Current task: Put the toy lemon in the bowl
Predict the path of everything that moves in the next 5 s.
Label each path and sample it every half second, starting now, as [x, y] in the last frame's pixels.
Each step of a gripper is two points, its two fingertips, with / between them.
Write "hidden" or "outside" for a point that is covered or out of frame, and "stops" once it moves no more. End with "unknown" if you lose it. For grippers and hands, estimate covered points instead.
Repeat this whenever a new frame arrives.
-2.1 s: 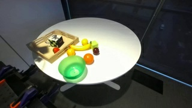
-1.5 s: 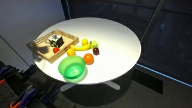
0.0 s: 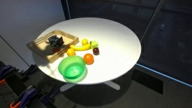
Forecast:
gripper: outside outside [46, 6]/outside [54, 10]/[51, 3] [54, 10]/[51, 3] [59, 20]/[56, 12] [69, 28]/[66, 20] [71, 32]/[69, 25] [75, 32]/[72, 26] [82, 32]/[76, 27] [85, 32]/[79, 28]

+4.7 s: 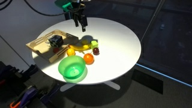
gripper: [84, 31]/[78, 27] [85, 32]/[79, 28] [85, 32]/[79, 28] [88, 36]/[81, 32] [88, 37]/[82, 33] [88, 37]/[82, 33] [88, 39]/[82, 35] [89, 41]/[82, 37] [89, 41]/[83, 37] [89, 42]/[83, 38] [88, 42]/[84, 40]

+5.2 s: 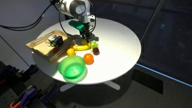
yellow toy lemon: [85, 42] [85, 41] [85, 39] [84, 38] [82, 38] [78, 39] [74, 43] [71, 47] [69, 54] [70, 60] [72, 62]
gripper: [88, 42]/[84, 40] [88, 42]/[84, 39] [89, 39]/[85, 37] [88, 37]/[84, 35] [86, 38]/[82, 36] [82, 39]/[78, 37] [79, 43]/[74, 40] [76, 48]/[72, 44] [74, 55]/[71, 50] [75, 62]/[72, 56] [77, 64]/[73, 58]

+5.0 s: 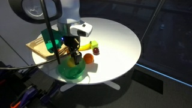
yellow toy lemon: [72, 62] [72, 65] [76, 69] [77, 69] stops
gripper: [77, 64]/[73, 58] [77, 67]/[74, 61] [79, 68]/[73, 58] [79, 68]/[73, 58] [79, 68]/[73, 58] [80, 67]/[74, 57] [79, 61]/[73, 51] [73, 53]/[65, 44] [67, 44]/[57, 38] [57, 39]/[46, 33] [47, 31]/[36, 25]

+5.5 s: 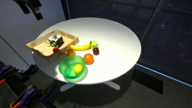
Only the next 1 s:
gripper: [40, 20]/[28, 15] [29, 12]/[17, 6] [14, 7]/[2, 2]

